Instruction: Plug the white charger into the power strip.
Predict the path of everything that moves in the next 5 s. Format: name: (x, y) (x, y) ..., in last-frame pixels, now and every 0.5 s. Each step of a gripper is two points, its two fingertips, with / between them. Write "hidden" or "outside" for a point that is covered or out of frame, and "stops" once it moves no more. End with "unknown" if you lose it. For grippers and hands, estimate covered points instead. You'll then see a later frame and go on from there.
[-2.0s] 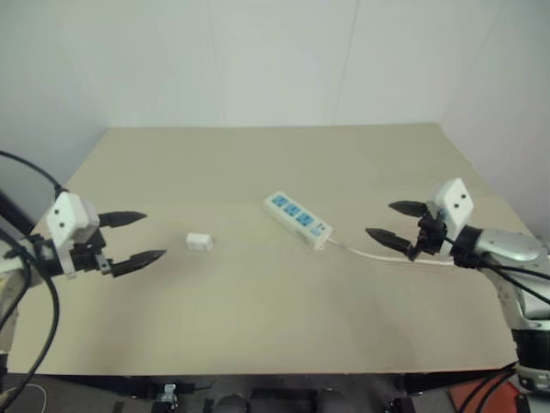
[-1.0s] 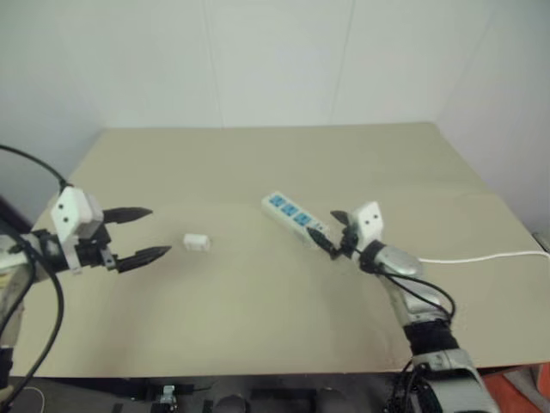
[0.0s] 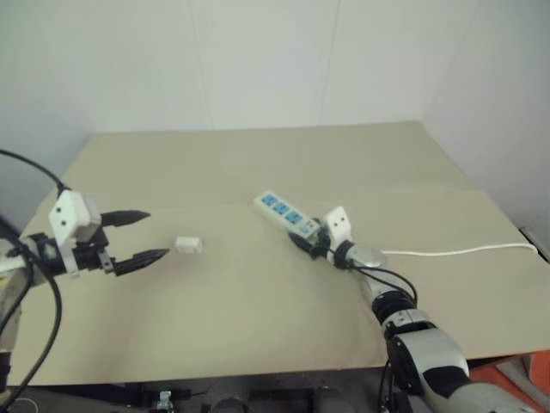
white charger: (188, 245) (188, 245) (188, 245) (188, 245) (188, 245) (188, 245) (189, 245) (212, 225) (247, 205) (256, 228) (266, 250)
white power strip with blue sockets: (288, 219) (266, 232) (253, 281) (253, 284) (253, 282) (253, 280) (254, 279) (253, 280) (253, 283) (255, 285) (257, 287)
left gripper: (150, 214)/(170, 250) (143, 203)/(163, 239) (160, 200)/(171, 237) (200, 209)/(192, 244) (200, 220)/(191, 251) (200, 230)/(191, 258) (198, 236)/(193, 260) (219, 220)/(217, 235) (253, 198)/(255, 214) (264, 219)/(266, 236) (274, 240)/(277, 256)
right gripper: (308, 219)/(288, 232) (296, 225)/(279, 251) (280, 263)/(273, 296) (280, 265)/(274, 299) (280, 264)/(274, 297) (280, 263)/(274, 296) (282, 263)/(274, 296) (282, 264)/(274, 297) (281, 266)/(274, 299) (282, 267)/(277, 300) (284, 268)/(279, 301)

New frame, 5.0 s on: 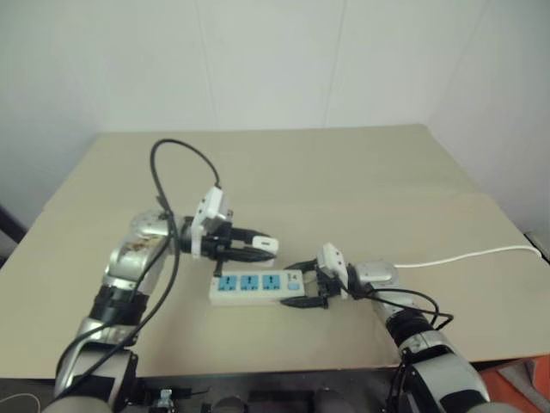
white charger: (265, 250) (275, 258) (273, 267) (272, 273) (275, 274) (275, 274) (273, 277) (272, 278) (272, 281) stops
left gripper: (273, 239)/(277, 256) (283, 248)/(286, 265) (281, 257)/(285, 273) (280, 263)/(284, 278) (283, 264)/(287, 280) (283, 264)/(287, 280) (280, 266)/(285, 281) (279, 267)/(283, 283) (278, 269)/(282, 287) (275, 264)/(277, 295) (259, 244)/(261, 277)

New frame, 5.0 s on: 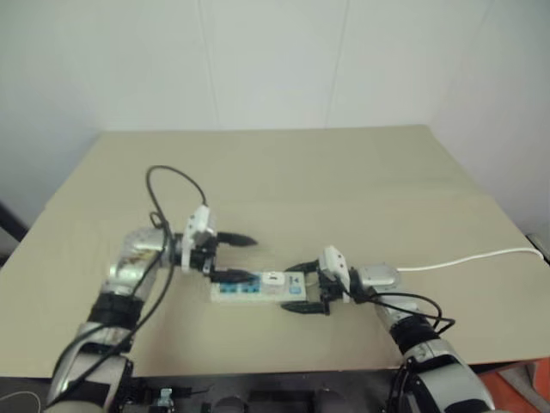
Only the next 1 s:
left gripper: (258, 243)/(260, 276) (242, 229)/(246, 262) (199, 233)/(201, 269)
right gripper: (284, 270)/(280, 305) (307, 274)/(305, 306) (352, 251)/(349, 283)

